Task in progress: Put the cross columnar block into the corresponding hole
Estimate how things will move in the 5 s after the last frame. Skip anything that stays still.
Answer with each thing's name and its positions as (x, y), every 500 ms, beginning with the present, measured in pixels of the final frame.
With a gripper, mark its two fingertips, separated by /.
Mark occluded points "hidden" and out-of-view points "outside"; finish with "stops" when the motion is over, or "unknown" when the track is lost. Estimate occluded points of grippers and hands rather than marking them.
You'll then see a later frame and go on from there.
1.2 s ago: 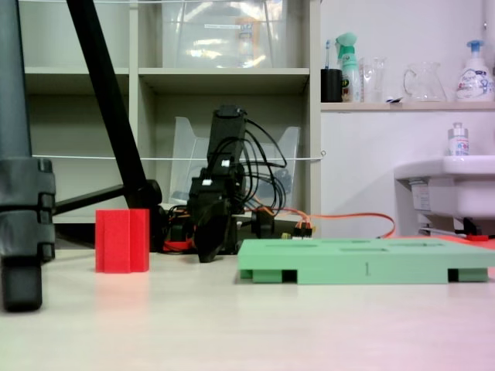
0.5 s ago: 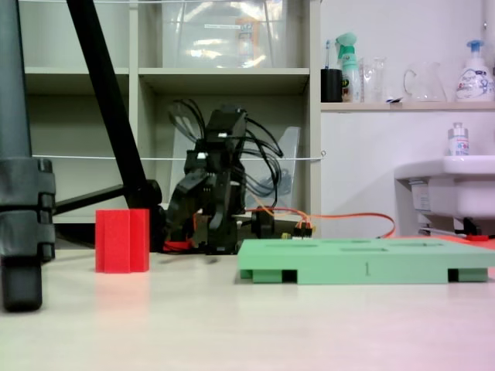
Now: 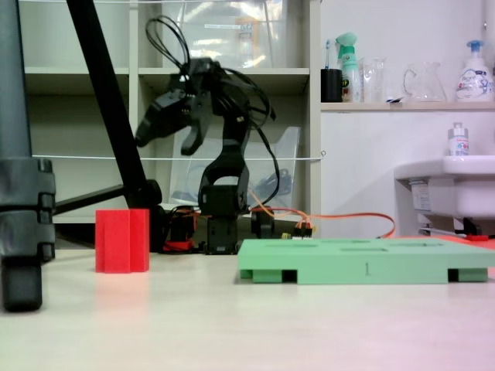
red cross-shaped block: (122, 240) (122, 240) (122, 240) (125, 240) (128, 240) (130, 240) (132, 239) (139, 237) (145, 234) (257, 172) (316, 178)
gripper: (141, 154)/(176, 157) (93, 194)/(143, 196) (86, 201)/(137, 203) (88, 202)/(140, 205) (94, 197)/(146, 199) (108, 218)/(153, 217) (104, 227)/(149, 226) (114, 242)/(148, 240) (125, 223)/(163, 222) (219, 150)/(263, 148) (335, 167)/(377, 153)

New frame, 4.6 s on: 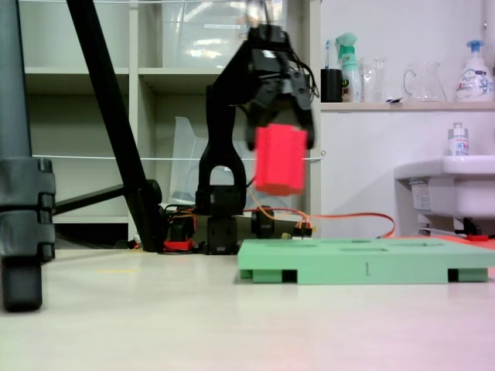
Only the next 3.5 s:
red cross-shaped block: (280, 159) (325, 183) (369, 206) (414, 230) (418, 234) stops
gripper: (251, 154)/(293, 148) (352, 169)/(394, 154) (387, 202)/(428, 187) (390, 231)/(433, 219) (387, 203)/(435, 187) (289, 32)/(324, 56) (186, 4)/(204, 45) (202, 193)/(207, 228)

